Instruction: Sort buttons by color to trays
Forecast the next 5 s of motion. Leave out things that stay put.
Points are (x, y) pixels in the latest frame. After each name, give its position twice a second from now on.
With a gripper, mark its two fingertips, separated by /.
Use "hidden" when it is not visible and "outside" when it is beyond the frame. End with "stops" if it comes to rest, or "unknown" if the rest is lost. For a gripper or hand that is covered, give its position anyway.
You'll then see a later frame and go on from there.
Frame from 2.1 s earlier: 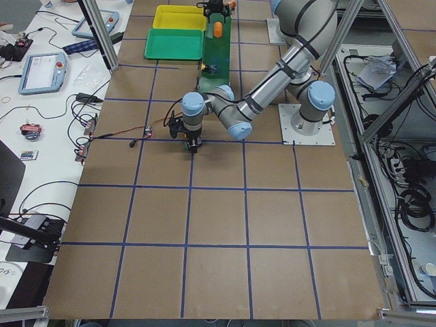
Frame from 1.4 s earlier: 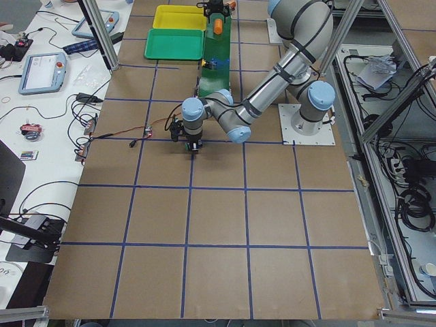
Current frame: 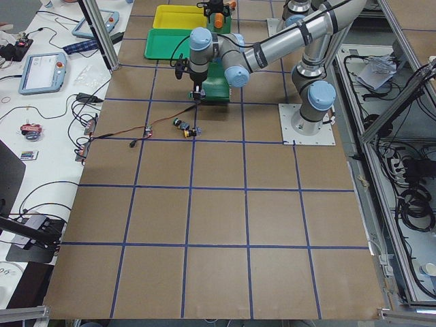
orange cylinder: (219, 20) (219, 19) (219, 17) (219, 16) (218, 15) (218, 12) (219, 7) (219, 4) stops
green push button: (198, 95) (202, 91) (207, 88) (210, 85) (211, 84) (211, 84) hidden hidden (212, 74) (212, 72) (212, 69)
yellow push button: (192, 132) (192, 132) (192, 132) (192, 132) (192, 132) (192, 132) (192, 132) (192, 132) (192, 132) (194, 123) (196, 110)
robot's left gripper: (197, 99)/(198, 93) (210, 90)/(211, 84) (209, 90)/(211, 84) (209, 91)/(211, 85) (209, 92)/(213, 80) (200, 95)/(204, 81) (201, 123)/(200, 108) (199, 137)/(199, 122) (199, 141)/(199, 127) (199, 138)/(199, 132) (198, 129)/(198, 123)
robot's right gripper: (224, 24)/(210, 24) (224, 24)/(210, 24) (224, 24)/(209, 24) (223, 24)/(209, 24) (223, 23)/(209, 23) (222, 22)/(209, 21) (220, 22)/(209, 18) (215, 22)/(210, 14) (211, 20)/(212, 11) (211, 22)/(213, 13) (211, 23)/(213, 15)

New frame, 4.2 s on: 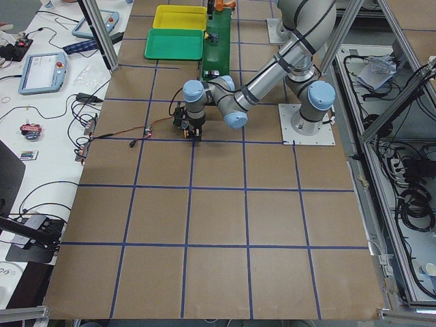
yellow push button: (211, 37) hidden hidden hidden hidden hidden (201, 17) (193, 11) (191, 11) (192, 17) (192, 18)
yellow push button: (192, 132) (194, 119) (197, 106) (199, 93) (204, 90) (209, 87) (211, 86) (212, 85) (212, 83) (212, 80) hidden
robot's left gripper: (200, 140)/(199, 129) (198, 136)/(198, 131) (199, 123)/(199, 117) (205, 99)/(206, 93) (211, 89)/(211, 84) (217, 89)/(217, 84) (217, 92)/(218, 86) (214, 90)/(215, 78) (203, 90)/(204, 75) (190, 110)/(194, 95) (183, 125)/(189, 111)
robot's right gripper: (210, 20)/(212, 12) (211, 22)/(213, 14) (211, 25)/(213, 16) (213, 30)/(214, 22) (214, 34)/(215, 27) (212, 30)/(213, 27) (197, 17)/(198, 14) (191, 11)/(192, 8) (191, 13)/(192, 8) (194, 11)/(195, 3) (206, 12)/(206, 5)

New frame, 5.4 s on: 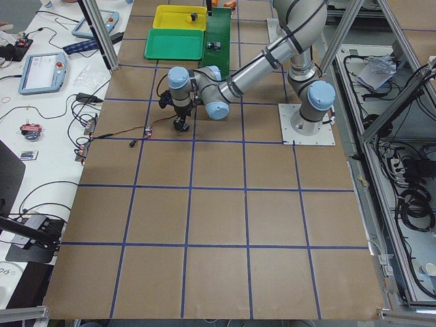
green push button: (214, 46) (214, 43) (214, 41) hidden hidden hidden hidden (214, 29) (205, 26) (195, 23) (186, 20)
yellow push button: hidden hidden (213, 67) (213, 66) (213, 63) (214, 60) (214, 58) hidden hidden hidden (215, 48)
green push button: (181, 125) (181, 124) (180, 123) (189, 109) (200, 92) (205, 88) (208, 87) stops
robot's left gripper: (182, 130)/(189, 116) (182, 133)/(188, 122) (183, 130)/(186, 124) (186, 115)/(188, 109) (204, 96)/(204, 89) (214, 93)/(214, 87) (212, 93)/(212, 86) (213, 93)/(213, 86) (215, 93)/(215, 87) (214, 94)/(214, 80) (209, 88)/(210, 74)
robot's right gripper: (210, 16)/(210, 9) (214, 23)/(213, 15) (215, 25)/(215, 17) (216, 26)/(216, 19) (216, 26)/(216, 19) (215, 27)/(216, 19) (213, 29)/(213, 21) (213, 32)/(213, 24) (214, 33)/(214, 29) (204, 28)/(204, 24) (185, 22)/(185, 19)

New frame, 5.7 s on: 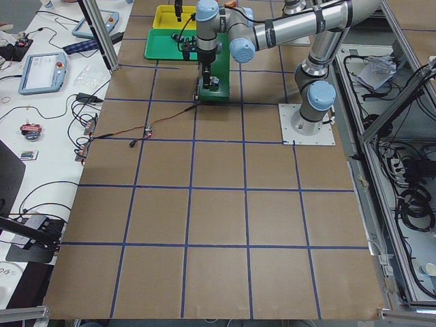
yellow push button: (215, 46) hidden hidden hidden hidden (215, 34) (216, 33) (216, 31) hidden hidden hidden
green push button: (211, 82) (211, 79) (211, 77) (211, 75) (212, 71) (212, 68) (213, 65) (213, 63) (213, 60) (213, 57) (213, 55)
robot's left gripper: (206, 88)/(206, 75) (213, 85)/(212, 72) (220, 77)/(218, 63) (218, 79)/(217, 65) (206, 71)/(206, 58) (204, 74)/(204, 60) (208, 65)/(207, 51) (215, 56)/(215, 41) (223, 63)/(222, 50) stops
robot's right gripper: (180, 22)/(181, 14) (192, 21)/(192, 12) (204, 16)/(202, 8) (214, 15)/(213, 8) (216, 12)/(215, 4) (215, 12)/(214, 4) (214, 14)/(214, 7) (214, 18)/(215, 10) (215, 25)/(216, 17) (215, 29)/(216, 22) (215, 28)/(215, 25)

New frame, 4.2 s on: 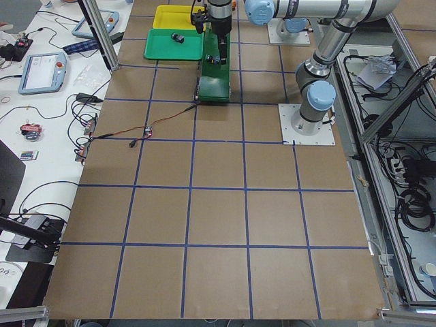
green push button: (213, 59) (213, 57) (213, 54) (213, 51) (214, 49) (214, 46) (214, 44) (215, 41) (215, 39) (215, 37) (215, 35)
robot's right gripper: (215, 27)/(216, 19) (215, 30)/(216, 23) (213, 27)/(214, 24) (196, 19)/(197, 16) (184, 19)/(184, 16) (185, 20)/(186, 11) (196, 19)/(196, 11) (210, 23)/(210, 15) (213, 24)/(213, 16) stops

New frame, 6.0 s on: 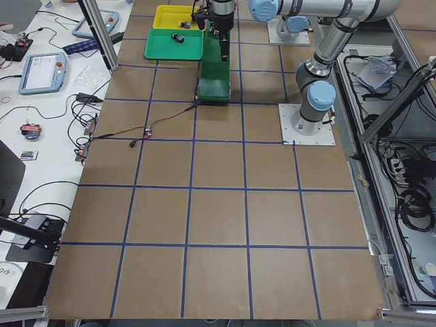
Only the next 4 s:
green push button: (215, 31) (215, 30) (213, 27) (211, 23) (201, 28) (191, 34) (186, 37) stops
robot's right gripper: (212, 27)/(214, 19) (212, 30)/(215, 22) (210, 31)/(211, 25) (203, 27)/(204, 23) (183, 23)/(185, 19) (179, 24)/(181, 20) (186, 25)/(188, 16) (197, 20)/(196, 13) outside

